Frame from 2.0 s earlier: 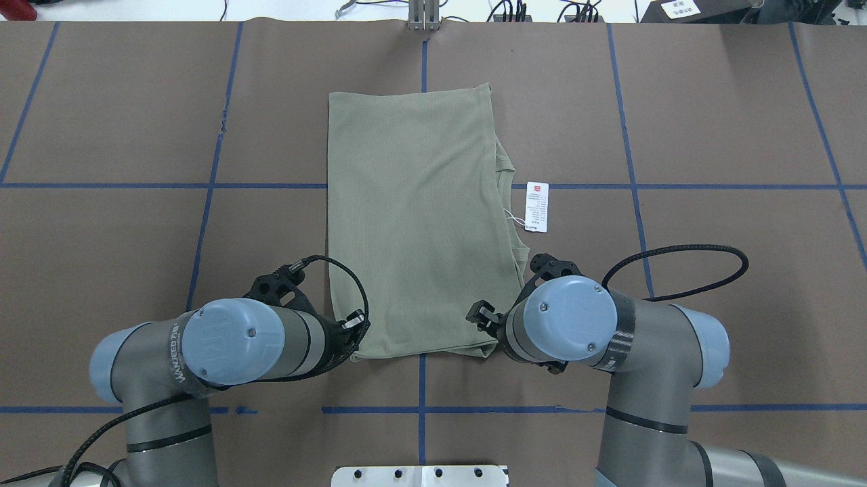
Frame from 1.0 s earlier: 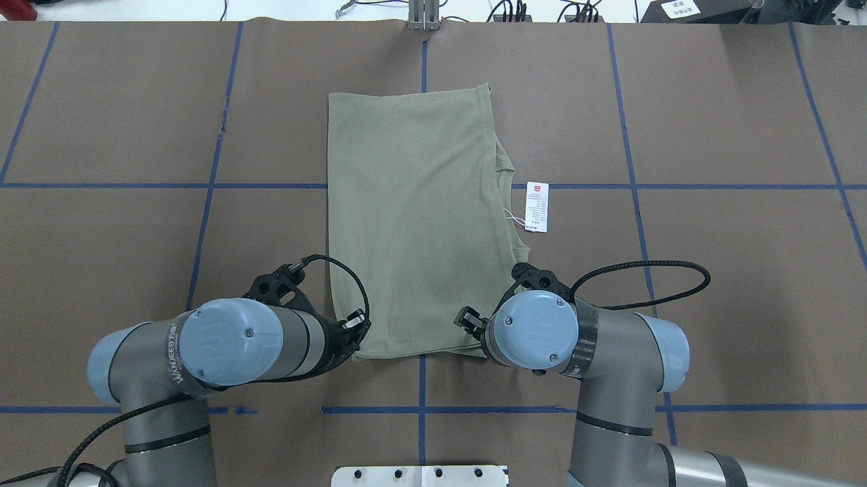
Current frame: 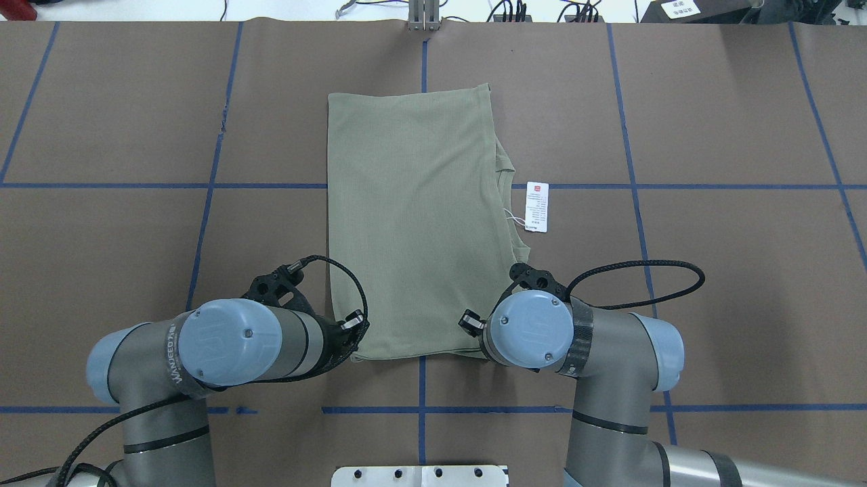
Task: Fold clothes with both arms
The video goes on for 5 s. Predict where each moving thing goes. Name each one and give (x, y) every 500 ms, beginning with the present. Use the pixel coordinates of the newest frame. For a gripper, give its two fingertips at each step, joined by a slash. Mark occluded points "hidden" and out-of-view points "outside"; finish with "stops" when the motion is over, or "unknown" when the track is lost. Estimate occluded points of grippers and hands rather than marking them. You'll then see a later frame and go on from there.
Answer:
olive green shirt: (420, 226) (420, 227) (418, 241) (415, 262) (412, 282) (416, 255) (413, 241) (410, 231) (409, 227) stops
robot's left gripper: (352, 345)/(353, 344) (353, 345)/(354, 344) (355, 359)/(356, 358) (348, 412)/(350, 411) (339, 401)/(340, 400) (329, 310)/(331, 309) (340, 249)/(341, 248) (333, 198)/(334, 198) (329, 164)/(332, 163) (289, 132)/(326, 113) (223, 114)/(270, 97)
robot's right gripper: (485, 338)/(503, 350) (492, 342)/(493, 343) (491, 345)/(493, 345) (501, 383)/(503, 384) (495, 368)/(497, 369) (483, 263)/(484, 264) (457, 203)/(459, 204) (451, 171)/(453, 171) (445, 146)/(447, 147) (440, 115)/(476, 137) (476, 92)/(520, 112)

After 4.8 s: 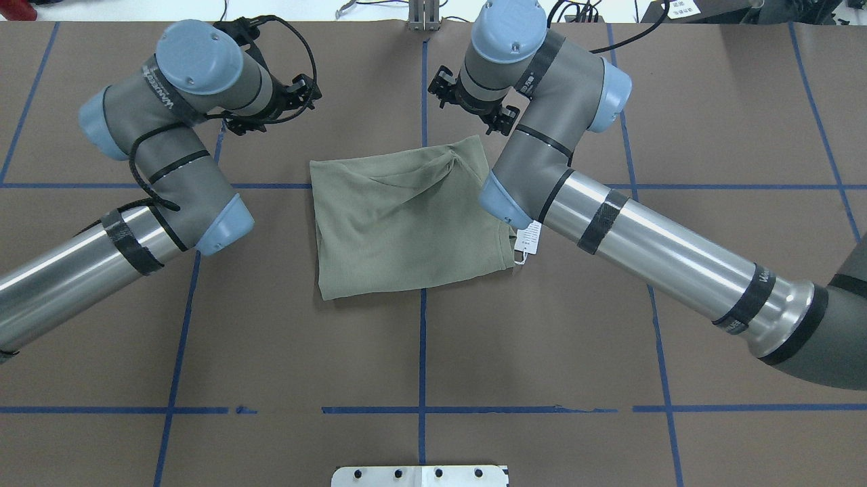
robot's left gripper: (261, 124)/(306, 104) (159, 101)/(209, 91) outside/(31, 82) outside outside outside outside outside outside outside outside
robot's right gripper: (448, 104)/(490, 127) (544, 80)/(590, 93) (712, 83)/(759, 81) (862, 113)/outside outside outside outside outside outside outside outside

